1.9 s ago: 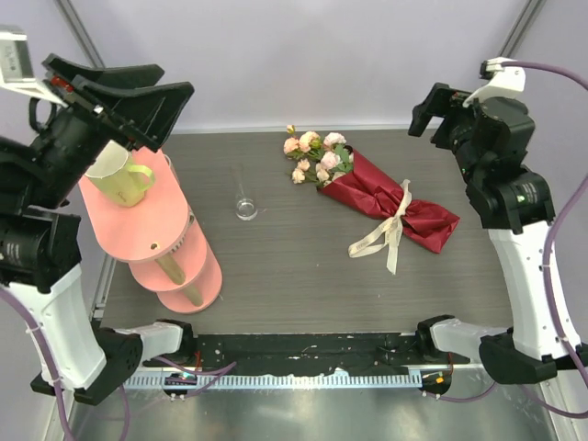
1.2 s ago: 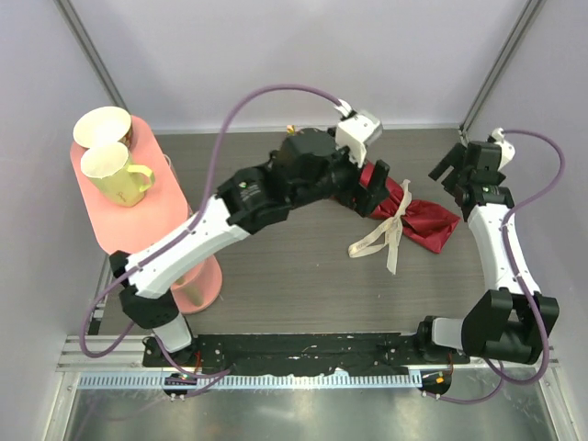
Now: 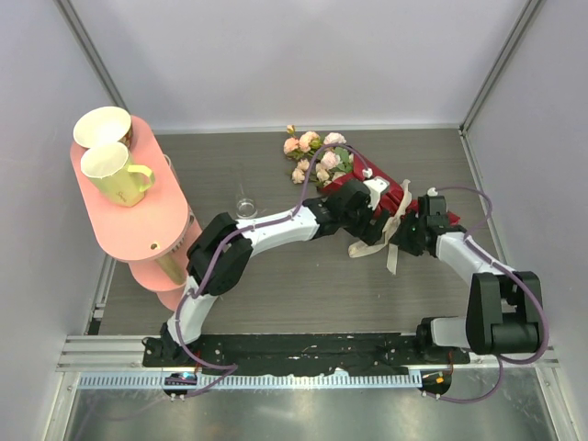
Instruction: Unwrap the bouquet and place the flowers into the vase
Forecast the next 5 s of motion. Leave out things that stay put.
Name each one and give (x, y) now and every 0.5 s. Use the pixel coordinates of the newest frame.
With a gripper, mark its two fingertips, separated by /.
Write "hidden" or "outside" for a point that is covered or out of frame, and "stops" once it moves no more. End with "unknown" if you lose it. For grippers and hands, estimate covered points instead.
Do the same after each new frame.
cream ribbon: (388, 232) (387, 232) (386, 229) (389, 219) (387, 222) (380, 228) (373, 232) (370, 230) (383, 205) (398, 178) (392, 205)
dark red wrapping paper: (388, 201) (388, 201) (388, 201) (385, 200) (381, 209) (380, 214) (380, 214) (382, 217) stops
robot's left gripper: (359, 222)/(380, 237) (361, 227)/(379, 241) (361, 235)/(375, 247) (363, 238)/(369, 242) (362, 235)/(368, 239) (352, 219)/(366, 227) (382, 197)/(387, 200) (366, 218)/(366, 218) stops
robot's right gripper: (390, 242)/(399, 246) (389, 245)/(396, 248) (392, 245)/(392, 245) (407, 198)/(407, 198) (411, 186)/(411, 186) (403, 210)/(403, 210) (382, 225)/(382, 225) (371, 217)/(371, 217) (394, 151)/(394, 151) (424, 105)/(424, 105) (400, 133)/(400, 133)

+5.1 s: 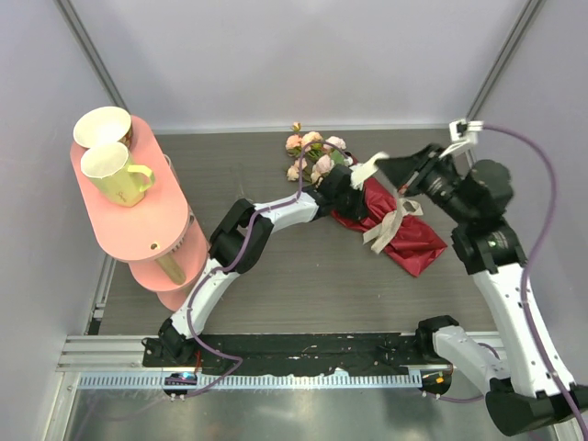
cream ribbon: (389, 211) (358, 253) (347, 264) (347, 264) (347, 264) (347, 264) (357, 258) (367, 248) stops
robot's left gripper: (366, 217)/(367, 217) (363, 210)/(370, 213) (366, 197)/(375, 202) (365, 219)/(374, 223) (365, 212)/(376, 219) (373, 203)/(386, 209) (367, 210)/(381, 215) (366, 212)/(380, 217) (364, 213)/(378, 219) stops
robot's right gripper: (378, 162)/(378, 162) (330, 270)/(335, 271) (400, 205)/(415, 216) (401, 200)/(413, 210) (394, 213)/(404, 221) (398, 216)/(399, 218) (408, 195)/(408, 195) (449, 142)/(449, 142) (423, 186)/(436, 200) (386, 220)/(394, 226) (376, 226)/(383, 231)

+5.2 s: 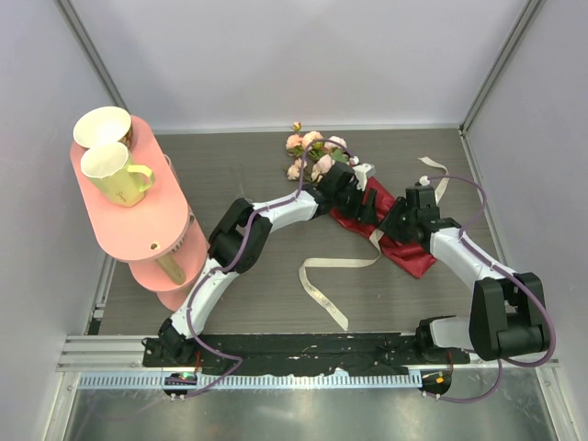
cream ribbon: (369, 250) (369, 250) (369, 249) (368, 247) (371, 241) (389, 217) (419, 167) (386, 174) (347, 198) (333, 221) (330, 248)
robot's left gripper: (363, 216)/(377, 222) (363, 216)/(377, 222) (363, 216)/(377, 222) (363, 216)/(377, 222) (363, 216)/(377, 222) (364, 215)/(377, 221) (364, 215)/(377, 221) (364, 214)/(378, 220) (364, 195)/(380, 203) (326, 208)/(345, 219) (322, 186)/(347, 192)
robot's right gripper: (379, 227)/(387, 233) (380, 227)/(388, 232) (388, 223)/(396, 227) (379, 226)/(383, 228) (385, 219)/(385, 219) (404, 170)/(404, 170) (459, 87)/(459, 87) (449, 14)/(449, 14) (341, 127)/(341, 127) (358, 153)/(358, 153) (346, 206)/(346, 206)

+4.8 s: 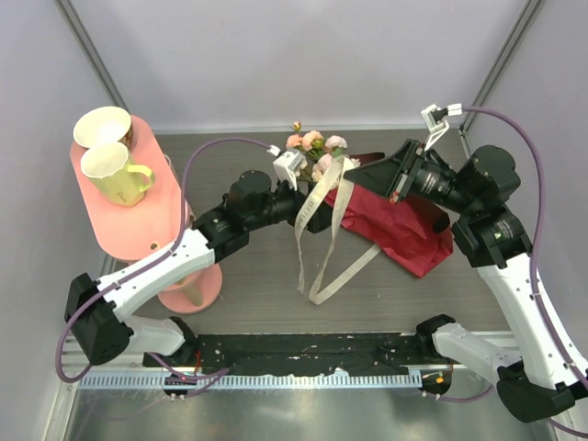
cream ribbon: (325, 234) (336, 266) (341, 273) (341, 272) (339, 277) (330, 261) (255, 220) (226, 242) (248, 261) (258, 275) (263, 285)
dark red wrapping paper: (390, 212) (392, 208) (397, 206) (401, 206) stops
robot's left gripper: (320, 205)/(341, 214) (320, 175)/(346, 180) (351, 216)/(358, 236) (355, 219)/(355, 246) (355, 225)/(354, 251) (358, 231)/(358, 231) (222, 172)/(222, 172) (181, 163)/(181, 163) (243, 183)/(244, 183) (274, 241)/(274, 241) (256, 254)/(267, 258)
robot's right gripper: (346, 174)/(346, 174) (356, 236)/(356, 236) (352, 228)/(352, 228) (360, 244)/(360, 244) (353, 238)/(353, 238) (352, 228)/(357, 217) (361, 201)/(383, 200) (342, 216)/(363, 218) (342, 218)/(362, 219) (346, 221)/(365, 224) (334, 245)/(336, 246)

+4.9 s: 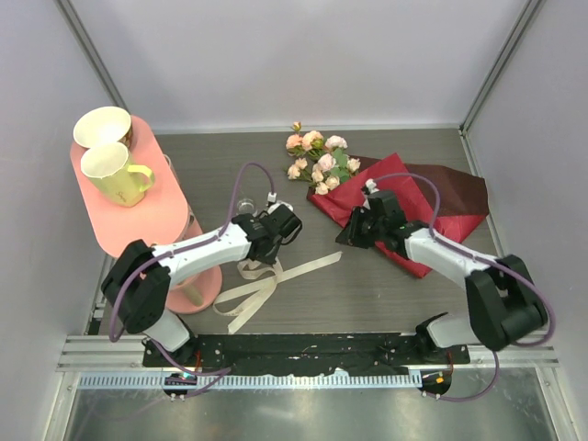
dark red wrapping paper: (402, 208) (402, 208) (402, 208) (402, 208) (402, 208) (402, 209) (398, 211) (389, 217) (385, 227) (384, 232) (388, 235)
robot's left gripper: (257, 254)/(266, 257) (257, 249)/(282, 256) (270, 239)/(294, 248) (287, 241)/(309, 253) (294, 255)/(312, 268) (283, 265)/(301, 279) (284, 257)/(302, 272) (298, 245)/(317, 258) (317, 248)/(338, 256) (309, 261)/(330, 265) (308, 262)/(328, 266)
robot's right gripper: (337, 241)/(339, 241) (322, 256)/(323, 256) (292, 269)/(293, 269) (381, 179)/(403, 189) (398, 170)/(422, 177) (396, 181)/(404, 183) (362, 208)/(362, 208) (334, 290)/(348, 294) (349, 210)/(360, 213) (382, 224)/(389, 228) (448, 264)/(451, 269)

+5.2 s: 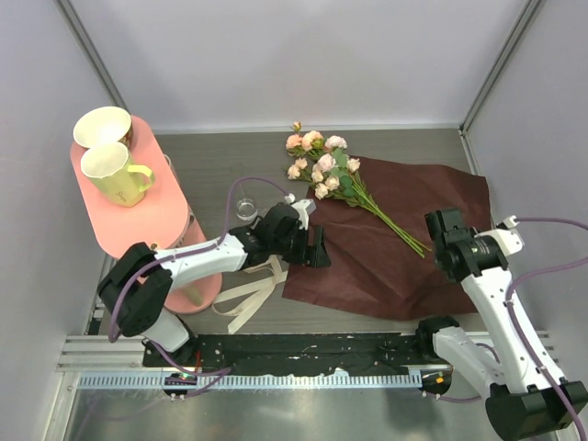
pale pink rose stem: (354, 184) (354, 184) (354, 184) (354, 183) (355, 177) (355, 151) (350, 147) (343, 156) (338, 160) (329, 159) (316, 149)
robot's left gripper: (309, 259)/(330, 263) (310, 246)/(331, 253) (299, 229)/(318, 242) (293, 235)/(313, 248) (293, 235)/(313, 248) (297, 239)/(316, 252) (313, 231)/(329, 240) (334, 192)/(354, 195) (337, 171)/(351, 171) (341, 178)/(342, 178) (299, 148)/(300, 148)
robot's right gripper: (453, 257)/(456, 263) (443, 263)/(447, 268) (367, 195)/(377, 194) (367, 200)/(372, 198) (365, 201)/(366, 200) (368, 181)/(370, 180) (350, 178)/(351, 178) (342, 198)/(343, 198) (338, 204)/(338, 203) (336, 207)/(337, 206) (340, 201)/(358, 194)

